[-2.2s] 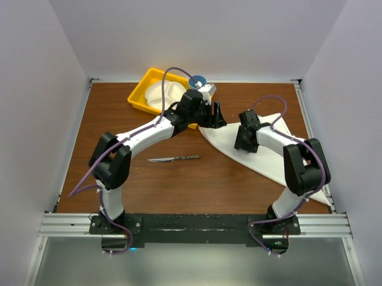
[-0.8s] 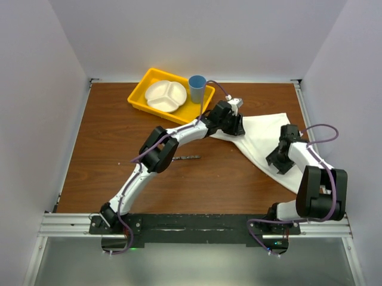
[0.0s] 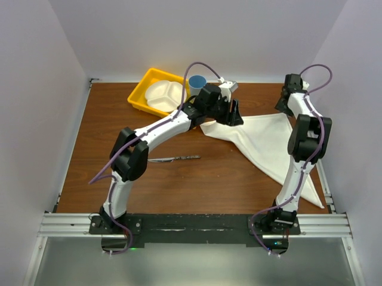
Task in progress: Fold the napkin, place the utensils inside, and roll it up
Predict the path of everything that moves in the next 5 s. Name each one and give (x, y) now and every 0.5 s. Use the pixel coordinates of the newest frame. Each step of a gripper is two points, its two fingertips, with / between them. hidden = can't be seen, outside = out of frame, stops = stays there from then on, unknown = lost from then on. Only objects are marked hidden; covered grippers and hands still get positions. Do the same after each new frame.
robot's left gripper: (234, 120)/(242, 122) (233, 125)/(241, 127) (233, 127)/(241, 129) (234, 127)/(241, 129) (234, 128)/(242, 130) (235, 128)/(242, 130) stops

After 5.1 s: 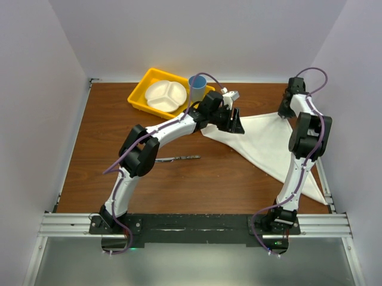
white cloth napkin: (274, 147) (274, 147) (274, 147) (275, 145) (275, 144) (274, 145) (274, 143) (274, 142) (274, 141) (275, 138) (274, 137)
robot's right gripper: (282, 117)/(285, 117) (282, 115)/(286, 116) (284, 115)/(285, 116) (288, 111)/(288, 111) (288, 105)/(289, 105) (285, 110)/(286, 110) (286, 104)/(286, 104) (283, 106)/(284, 107) (283, 105)/(283, 105) (286, 95)/(286, 95) (280, 97)/(284, 98)

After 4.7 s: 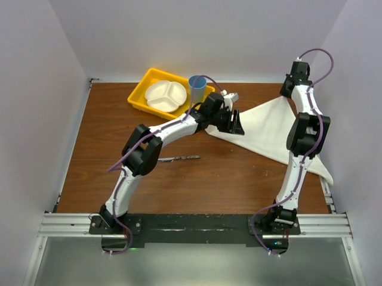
white cloth napkin: (275, 136) (273, 137) (273, 138) (274, 138) (277, 145) (278, 147) (280, 151) (281, 153) (281, 152) (281, 149) (280, 148)
robot's left gripper: (236, 132)/(244, 133) (237, 128)/(244, 129) (233, 126)/(237, 127) (230, 125)/(233, 126) (232, 120)/(235, 120) (233, 116)/(236, 116) (244, 118)/(248, 119) (238, 126)/(241, 127) (229, 124)/(230, 124) (230, 118)/(231, 119) (223, 115)/(224, 115)
robot's right gripper: (285, 95)/(285, 95) (275, 99)/(287, 103) (272, 118)/(282, 123) (273, 148)/(282, 152) (261, 158)/(268, 164) (268, 156)/(276, 162) (288, 167)/(292, 174) (274, 136)/(282, 142) (269, 128)/(272, 129) (280, 128)/(282, 130) (266, 133)/(269, 135)

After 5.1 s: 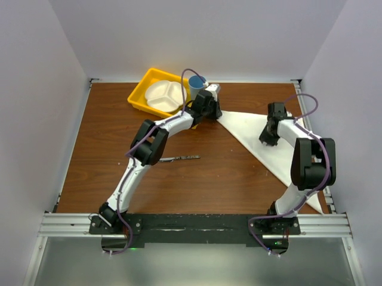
metal table knife: (174, 159) (174, 159) (174, 159) (174, 159) (174, 159) (174, 159) (174, 159) (174, 159) (178, 144) (240, 127) (256, 139)
robot's left gripper: (220, 113)/(221, 114) (219, 109)/(220, 109) (220, 112)/(220, 112) (221, 117)/(221, 117) (222, 113)/(227, 116) (175, 79)/(191, 80) (119, 120)/(138, 117) (122, 123)/(140, 120) (125, 120)/(143, 118) (147, 121)/(163, 121) (159, 125)/(173, 127)
robot's right gripper: (264, 142)/(267, 144) (262, 150)/(265, 152) (263, 155)/(267, 157) (281, 167)/(283, 169) (274, 155)/(286, 164) (209, 149)/(224, 141) (180, 155)/(183, 140) (185, 161)/(185, 155) (190, 150)/(190, 150) (253, 131)/(253, 131) (263, 147)/(263, 147)

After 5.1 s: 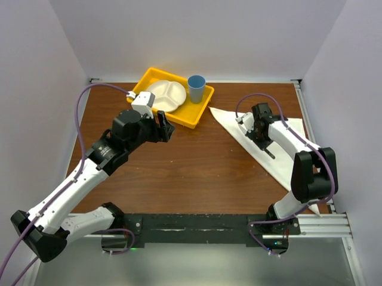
metal table knife: (257, 141) (258, 150) stops
robot's left gripper: (160, 125)/(174, 127) (166, 129)/(182, 134) (165, 130)/(180, 136) (164, 130)/(180, 136) (164, 131)/(180, 136) (164, 132)/(180, 137) (183, 135)/(197, 138) (207, 125)/(218, 125) (208, 123)/(216, 122) (211, 117)/(218, 114) (213, 113)/(214, 113)
robot's right gripper: (263, 148)/(264, 147) (265, 157)/(265, 157) (265, 159)/(265, 158) (266, 156)/(266, 156) (266, 157)/(266, 157) (264, 160)/(269, 155) (249, 133)/(271, 129) (246, 128)/(267, 131) (250, 123)/(272, 127) stops

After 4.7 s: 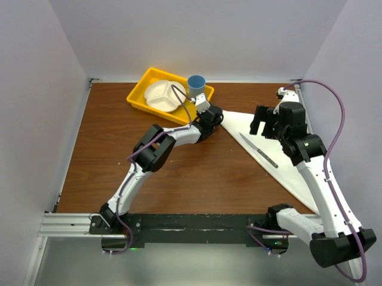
robot's left gripper: (212, 116)/(217, 113) (217, 113)/(217, 113) (241, 125)/(241, 125) (251, 135)/(251, 135) (258, 142)/(258, 143) (258, 151)/(259, 152) (260, 153)/(263, 155) (262, 150)/(262, 150) (255, 154)/(258, 155) (206, 126)/(210, 128) (170, 140)/(175, 142)
robot's right gripper: (252, 124)/(274, 127) (252, 124)/(275, 127) (253, 124)/(276, 126) (254, 124)/(277, 127) (253, 126)/(276, 129) (253, 127)/(276, 130) (253, 127)/(276, 130) (254, 128)/(277, 131) (253, 129)/(276, 132) (252, 134)/(267, 138) (272, 141)/(276, 142)

